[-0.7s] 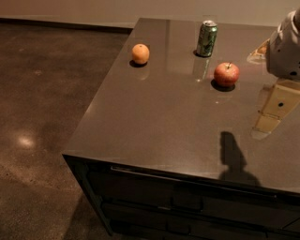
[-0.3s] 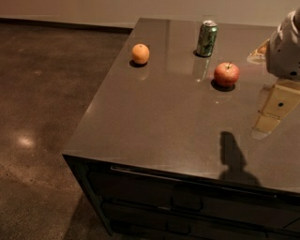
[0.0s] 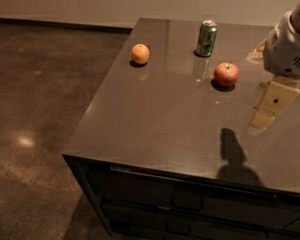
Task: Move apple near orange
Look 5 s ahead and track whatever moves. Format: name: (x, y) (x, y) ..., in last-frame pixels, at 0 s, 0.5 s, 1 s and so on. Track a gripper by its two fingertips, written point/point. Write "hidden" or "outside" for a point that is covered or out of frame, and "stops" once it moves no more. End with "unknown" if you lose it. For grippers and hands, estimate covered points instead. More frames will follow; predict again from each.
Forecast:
red apple: (226, 75) (226, 75) (226, 75) (226, 75) (226, 75) (222, 69) (218, 63) (208, 57) (187, 55) (170, 56) (164, 58)
robot gripper: (253, 133)/(247, 59) (241, 114)/(248, 53) (231, 102)/(243, 54) (222, 94)/(235, 60) (213, 86)/(227, 65) (210, 79)/(222, 61) (207, 72)/(217, 57) (198, 65)/(206, 52) (179, 64)/(186, 50) (162, 65)/(168, 51) (157, 68)/(163, 54)

